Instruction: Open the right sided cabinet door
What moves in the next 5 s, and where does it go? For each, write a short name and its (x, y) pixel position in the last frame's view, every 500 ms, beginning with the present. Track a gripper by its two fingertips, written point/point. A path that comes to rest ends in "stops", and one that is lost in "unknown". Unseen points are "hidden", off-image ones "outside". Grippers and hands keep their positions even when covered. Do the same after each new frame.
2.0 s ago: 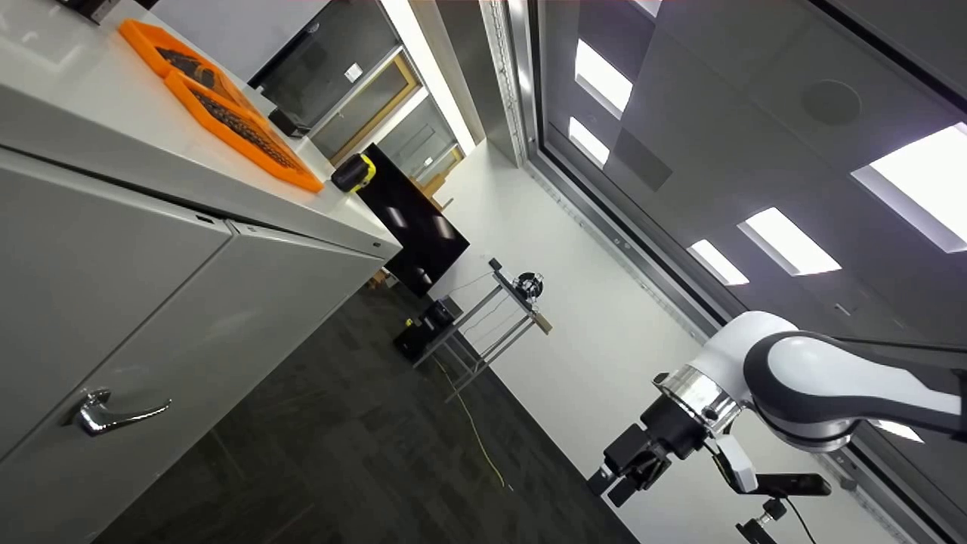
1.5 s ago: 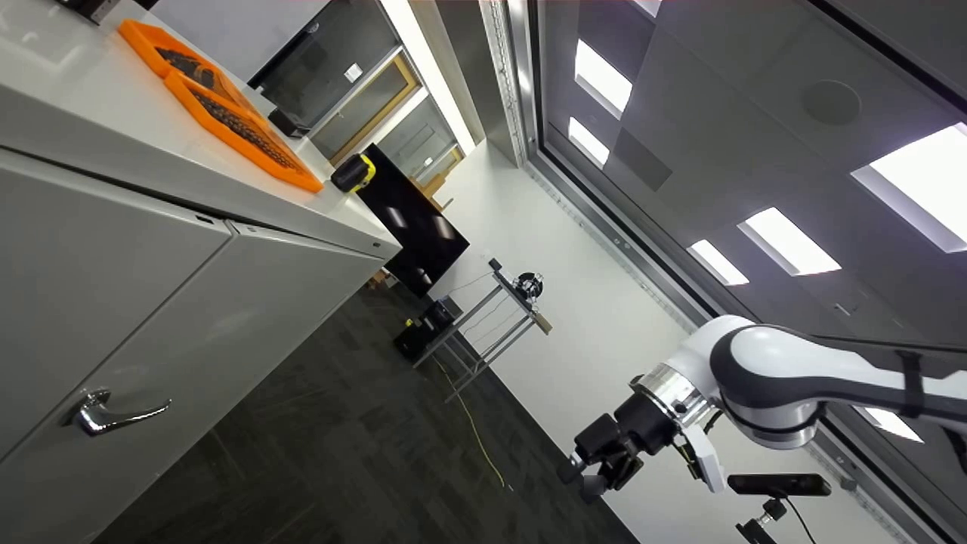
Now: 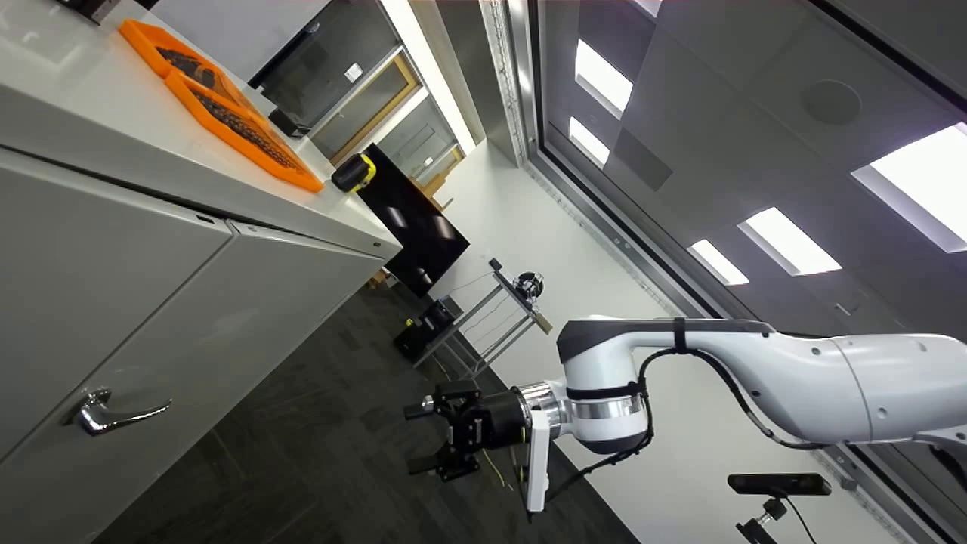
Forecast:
gripper: (408, 467)/(405, 417) (343, 437)/(357, 390) (285, 461)/(293, 418) (241, 459)/(250, 414) (234, 462)/(245, 416) (204, 466)/(229, 420) (187, 459)/(219, 414) (154, 451)/(193, 404) (131, 450)/(172, 402) (137, 432)/(178, 387) (121, 419)/(150, 387)

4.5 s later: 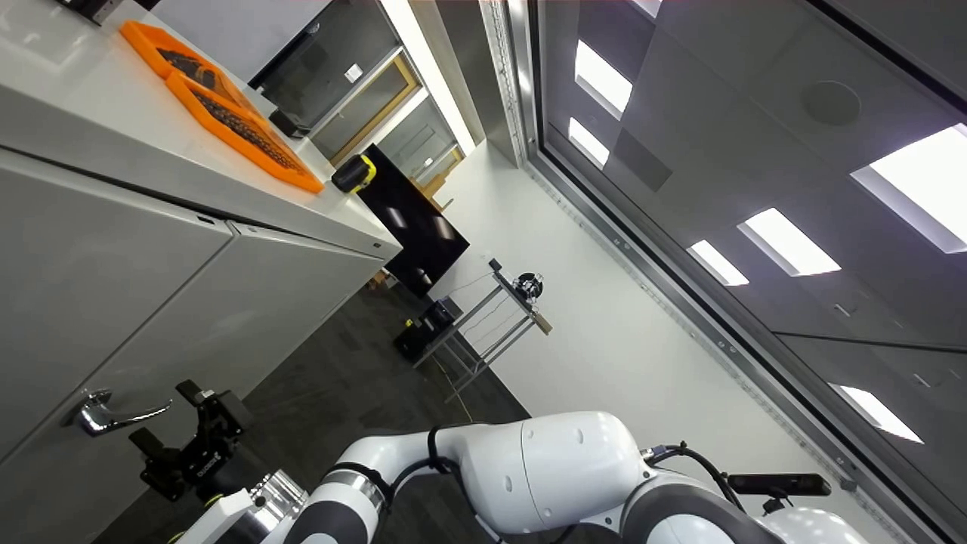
gray cabinet door with chrome handle: (175, 384) (175, 384) (175, 384) (176, 384) (187, 394) (230, 410) (282, 423) (320, 430) (336, 433) (342, 434) (348, 435)
gripper: (138, 432)/(179, 388) (121, 420)/(152, 387) (121, 417)/(130, 407) (122, 417)/(131, 407) (139, 432)/(147, 422) (190, 474)/(197, 465) (261, 506)/(268, 497) (317, 501)/(332, 476) (369, 504)/(381, 472) (421, 531)/(426, 495) outside/(488, 539)

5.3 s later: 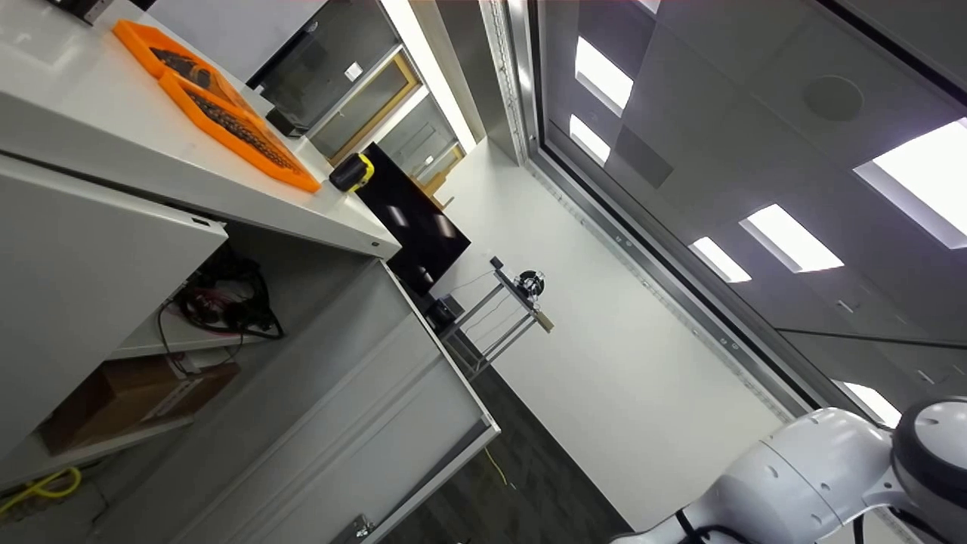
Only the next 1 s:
gripper: outside outside outside/(369, 531)

